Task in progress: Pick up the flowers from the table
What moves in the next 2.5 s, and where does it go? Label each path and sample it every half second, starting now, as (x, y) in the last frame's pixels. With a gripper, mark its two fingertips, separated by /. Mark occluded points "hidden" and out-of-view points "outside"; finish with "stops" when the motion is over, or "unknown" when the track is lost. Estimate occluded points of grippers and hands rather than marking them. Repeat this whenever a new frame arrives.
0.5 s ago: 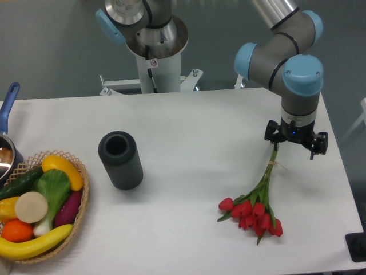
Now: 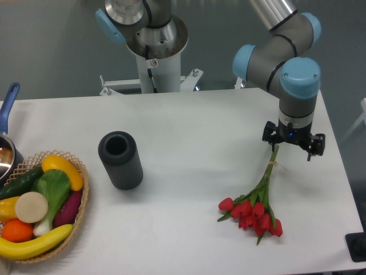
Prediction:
bunch of red tulips: (256, 205) (256, 205) (256, 205) (262, 206) (271, 207) (281, 209)
robot gripper: (273, 151)/(309, 161) (266, 153)/(300, 163) (255, 164)/(287, 176) (257, 169)/(283, 180) (270, 171)/(286, 177) (284, 173)/(290, 175)

